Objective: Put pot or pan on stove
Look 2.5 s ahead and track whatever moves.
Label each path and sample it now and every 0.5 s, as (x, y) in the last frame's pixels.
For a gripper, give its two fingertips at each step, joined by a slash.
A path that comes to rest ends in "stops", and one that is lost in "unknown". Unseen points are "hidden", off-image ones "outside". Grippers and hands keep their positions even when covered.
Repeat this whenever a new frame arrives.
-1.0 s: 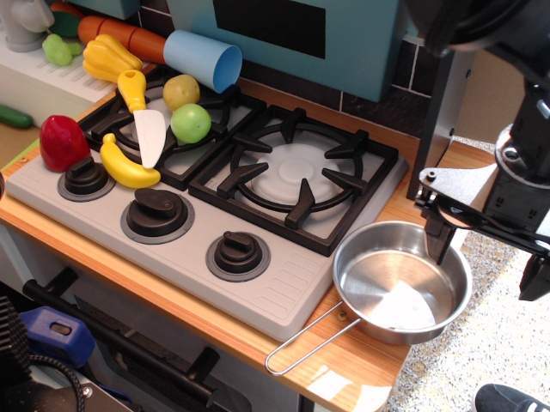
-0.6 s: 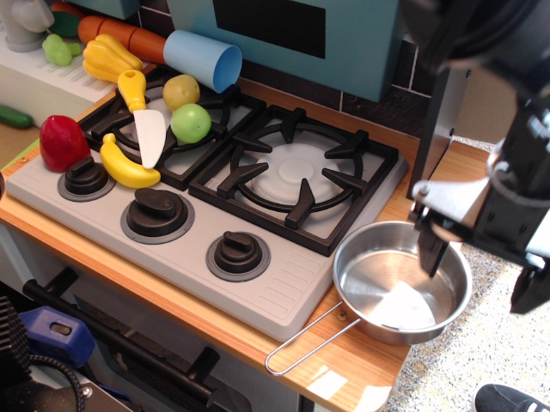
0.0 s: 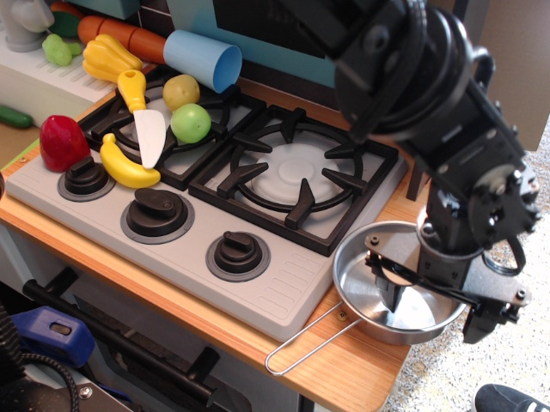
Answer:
steel pan with wire handle: (398, 286) (399, 284) (391, 266) (375, 227) (344, 163) (321, 142)
black robot gripper: (391, 311)/(471, 342) (406, 320)/(463, 344) (428, 305)/(451, 325) (419, 268)/(437, 282) (384, 199)/(397, 216) (349, 173)/(362, 194)

